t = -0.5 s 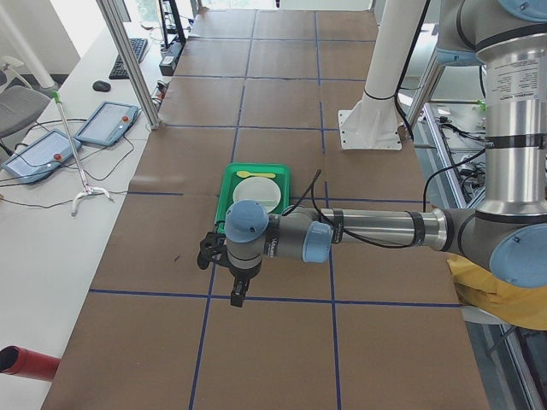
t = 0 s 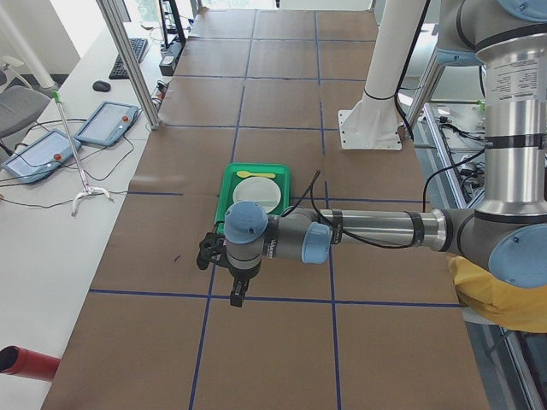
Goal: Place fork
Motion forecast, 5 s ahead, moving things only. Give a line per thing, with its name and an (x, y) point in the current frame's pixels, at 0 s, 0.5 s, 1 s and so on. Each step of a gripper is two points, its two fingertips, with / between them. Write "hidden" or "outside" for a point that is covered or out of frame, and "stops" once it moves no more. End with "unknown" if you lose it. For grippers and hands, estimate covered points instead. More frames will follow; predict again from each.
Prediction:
black robot gripper: (236, 307)/(238, 302) (234, 266)/(235, 261) (232, 226)/(233, 221) (239, 215)/(240, 210) (249, 210)/(250, 205) (258, 205)/(259, 201) stops

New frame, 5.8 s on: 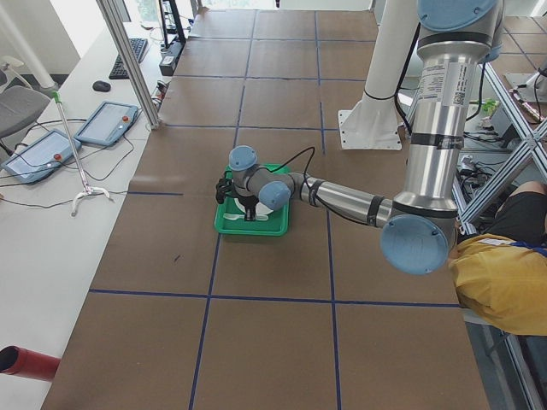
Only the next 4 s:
black robot gripper: (250, 220)/(250, 217) (250, 222)/(250, 219) (250, 224)/(250, 220) (246, 228)/(247, 224) (234, 240)/(235, 235) (227, 257)/(228, 252) (228, 286)/(230, 281) (229, 302)/(231, 297) (228, 299)/(230, 294)

